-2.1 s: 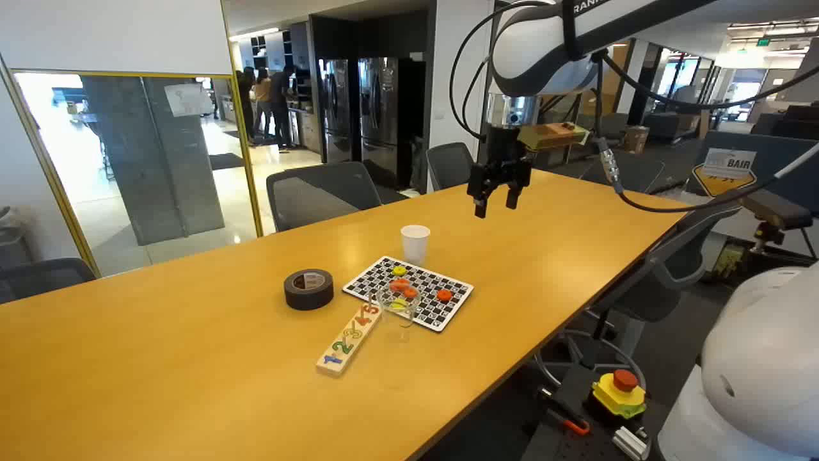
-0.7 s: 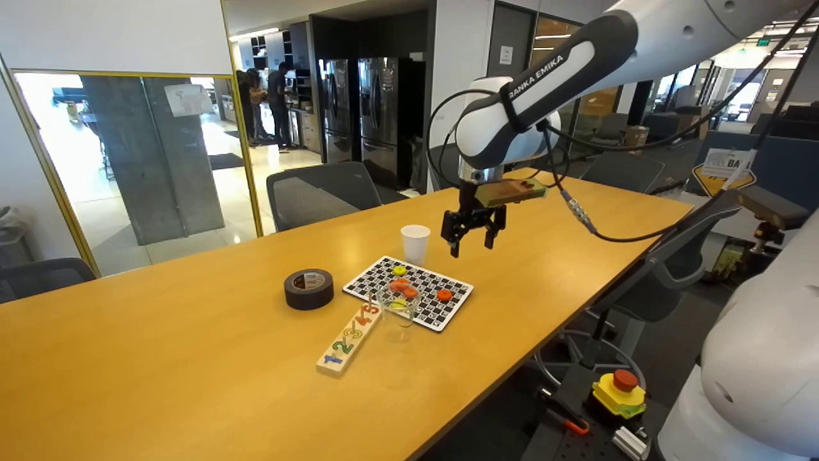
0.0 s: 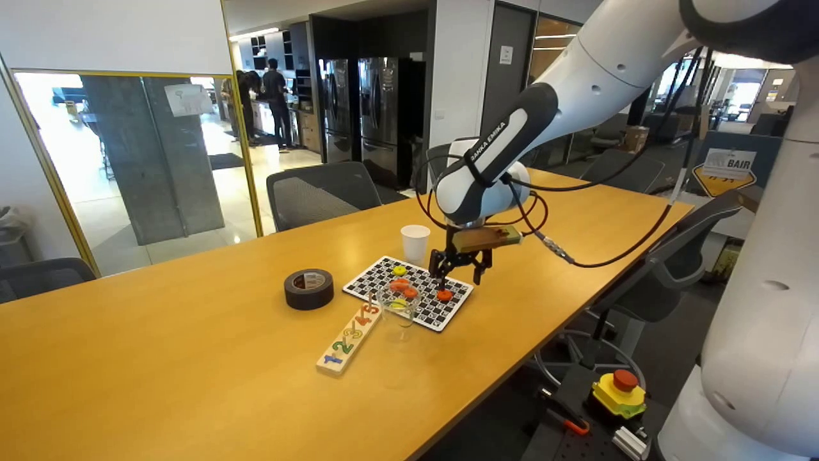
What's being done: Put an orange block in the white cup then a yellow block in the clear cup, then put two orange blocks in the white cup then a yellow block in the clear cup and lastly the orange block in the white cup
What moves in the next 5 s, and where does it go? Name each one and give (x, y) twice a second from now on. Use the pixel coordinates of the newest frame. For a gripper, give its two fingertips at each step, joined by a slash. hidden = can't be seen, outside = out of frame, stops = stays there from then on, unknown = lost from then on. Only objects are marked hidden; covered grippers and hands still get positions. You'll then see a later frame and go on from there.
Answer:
orange round block: (444, 296) (444, 296) (445, 296) (448, 296) (450, 295) (445, 274) (433, 236) (425, 221) (421, 225) (419, 224) hidden
gripper: (475, 283)/(444, 290) (465, 292)/(433, 295) (461, 291)/(430, 295) (458, 294)/(433, 297) (456, 294)/(442, 296) (454, 278)/(440, 278) (440, 237)/(426, 236) (432, 221)/(419, 220) (428, 225)/(416, 224) (427, 225)/(414, 224) (430, 222)/(408, 221)

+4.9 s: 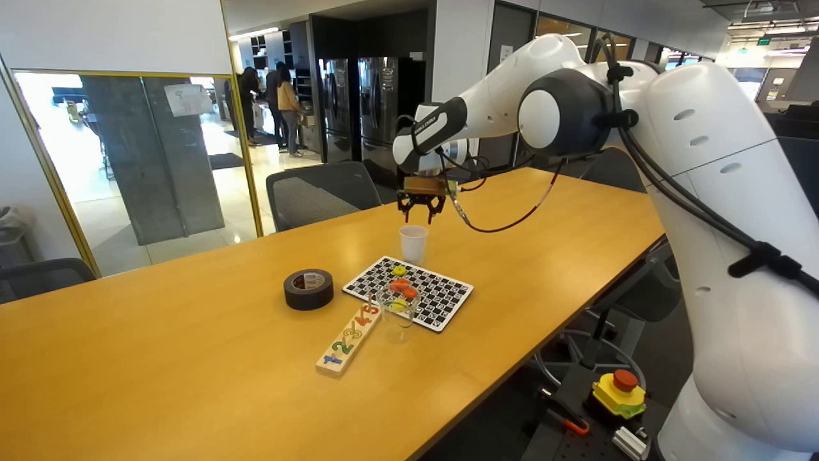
yellow round block: (399, 270) (399, 270) (399, 270) (399, 270) (399, 270) (399, 270) (399, 270) (399, 270) (398, 266) (396, 259) (393, 252)
gripper: (429, 223)/(409, 222) (428, 221)/(400, 220) (418, 227)/(390, 229) (421, 252)/(392, 256) (419, 267)/(392, 273) (416, 269)/(389, 275) (415, 266)/(388, 272) (416, 268)/(389, 274) (411, 270)/(394, 274) (407, 270)/(395, 273) (400, 253)/(386, 256)

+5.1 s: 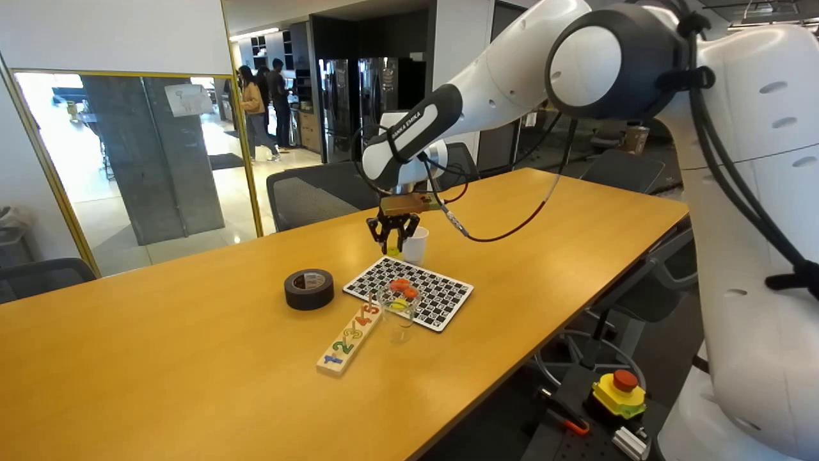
yellow round block: (393, 251) (398, 251) (398, 273) (402, 296) (402, 322) (396, 332) stops
gripper: (400, 250)/(386, 252) (407, 249)/(392, 251) (403, 276)/(388, 279) (408, 291)/(393, 294) (416, 283)/(387, 289) (424, 263)/(391, 268) (426, 264)/(395, 270) (423, 278)/(391, 284) stops

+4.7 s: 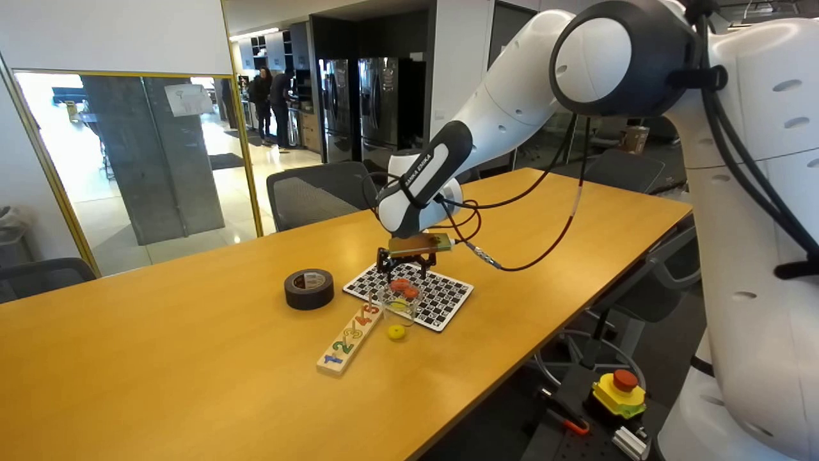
orange round block: (398, 287) (401, 286) (403, 285) (406, 283) (410, 270) (414, 249) (417, 228) (418, 222) (418, 225) (417, 225) hidden
gripper: (422, 278)/(391, 283) (423, 278)/(392, 282) (422, 279)/(395, 283) (413, 280)/(400, 282) (415, 274)/(402, 275) (419, 238)/(406, 239) (423, 218)/(410, 218) (426, 220)/(413, 220) (425, 224)/(413, 224) (428, 223)/(409, 224) (432, 219)/(403, 220)

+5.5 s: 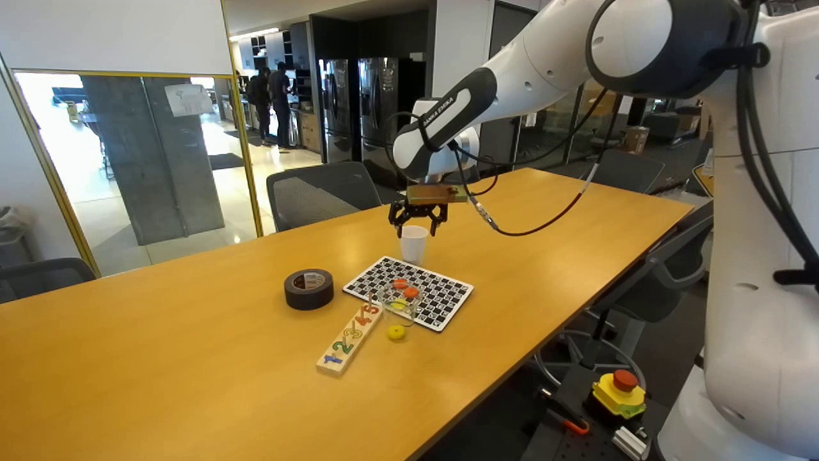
orange round block: (409, 293) (409, 293) (409, 293) (409, 293) (409, 293) (409, 293) (409, 293) (409, 293) (409, 293) (411, 288) (416, 276)
gripper: (432, 234)/(401, 236) (433, 269)/(402, 272) (434, 286)/(402, 289) (434, 291)/(402, 295) (432, 292)/(399, 295) (431, 293)/(398, 295) (432, 292)/(400, 294) (433, 293)/(400, 295) (431, 293)/(399, 295) (422, 293)/(407, 294) (424, 287)/(410, 287)

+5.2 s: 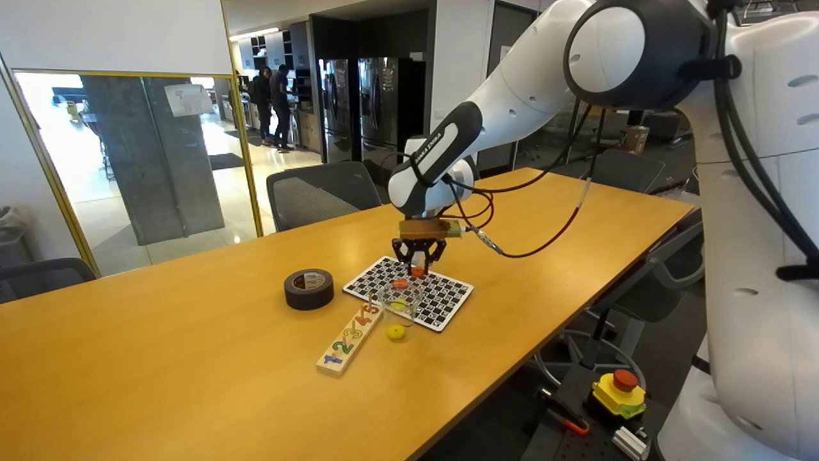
orange round block: (417, 271) (416, 246) (415, 229) (415, 226) hidden hidden hidden hidden hidden hidden hidden
gripper: (425, 275)/(411, 275) (423, 244)/(408, 244) (423, 229)/(409, 229) (423, 229)/(410, 229) (426, 229)/(407, 229) (430, 221)/(401, 221) (426, 234)/(394, 235) (425, 265)/(392, 268) (426, 289)/(393, 294) (422, 297)/(390, 304) (418, 300)/(386, 306)

